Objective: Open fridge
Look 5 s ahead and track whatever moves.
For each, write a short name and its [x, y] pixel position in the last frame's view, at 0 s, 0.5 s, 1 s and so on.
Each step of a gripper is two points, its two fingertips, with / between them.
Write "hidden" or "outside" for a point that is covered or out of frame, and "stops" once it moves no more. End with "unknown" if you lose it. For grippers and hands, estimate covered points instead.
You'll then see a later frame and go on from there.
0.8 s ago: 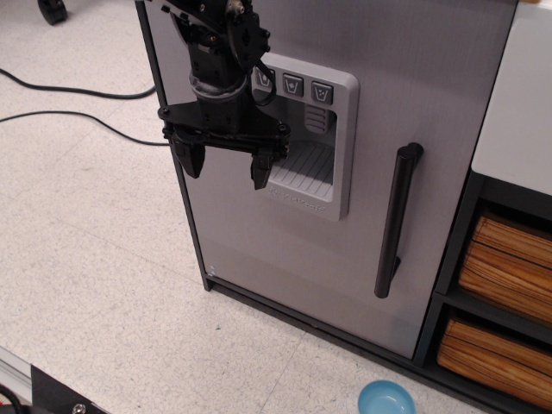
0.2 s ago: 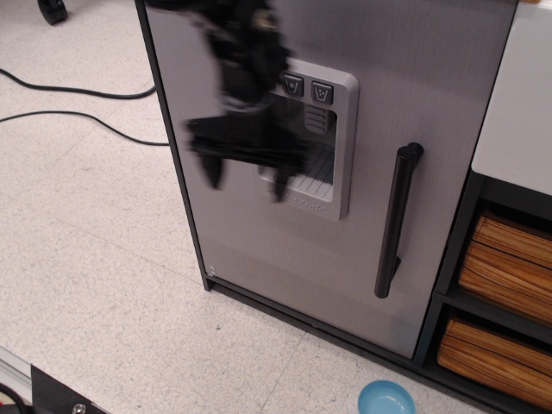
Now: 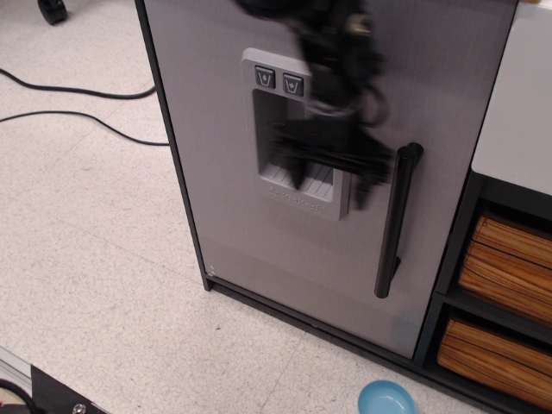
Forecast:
gray toy fridge door: [316, 166] [316, 166] [316, 166] [316, 166] [316, 166] [305, 176] [288, 189] [264, 203] [256, 207] stops
black robot gripper: [297, 190]/[361, 209] [339, 197]/[403, 219] [368, 189]/[434, 210] [380, 159]/[441, 175] [394, 158]/[420, 164] [370, 183]/[393, 191] [335, 211]/[356, 220] [268, 226]/[296, 237] [165, 218]/[224, 249] [215, 308]/[282, 358] [369, 368]/[445, 412]

